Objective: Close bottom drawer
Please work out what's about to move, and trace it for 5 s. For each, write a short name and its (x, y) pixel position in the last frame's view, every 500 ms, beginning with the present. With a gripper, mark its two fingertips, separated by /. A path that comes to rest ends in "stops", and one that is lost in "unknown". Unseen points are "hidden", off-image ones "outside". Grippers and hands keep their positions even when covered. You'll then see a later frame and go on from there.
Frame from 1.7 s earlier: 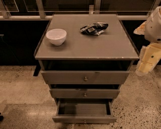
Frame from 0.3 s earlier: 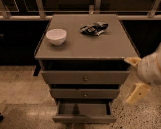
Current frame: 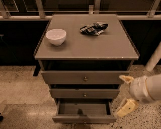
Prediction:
robot gripper with yellow fingers: (120, 77)/(116, 115) (116, 86)/(112, 108) (113, 92)/(112, 102) (113, 98)/(113, 101) (114, 109)/(114, 112) (115, 119)/(115, 121) (113, 122)/(113, 124) (110, 124)/(110, 126) (109, 124)/(109, 126) (108, 121)/(108, 123) (108, 120)/(108, 122)

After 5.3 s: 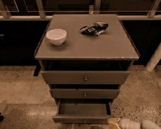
gray wooden drawer with brass knob: (85, 111) (85, 111) (85, 111) (85, 111) (85, 110) (85, 109) (85, 109) (85, 109) (85, 108) (85, 106) (85, 105)
robot gripper with yellow fingers: (108, 120)/(108, 122) (106, 122)/(106, 123) (104, 121)/(104, 123) (102, 120)/(103, 122) (102, 118)/(102, 120) (101, 117)/(101, 118) (101, 116)/(101, 118) (100, 117)/(100, 118) (100, 116)/(100, 118) (100, 115)/(100, 116) (99, 113)/(99, 114)

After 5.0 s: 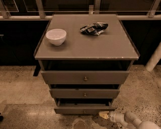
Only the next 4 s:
gray wooden drawer with brass knob: (85, 105) (85, 104) (85, 102) stops
robot gripper with yellow fingers: (99, 113)/(99, 114) (98, 109)/(99, 111) (99, 107)/(99, 108) (99, 106)/(99, 107) (99, 105)/(99, 106) (100, 106)/(100, 108) (103, 110)/(103, 112) (103, 110)/(102, 112) (105, 109)/(101, 113)

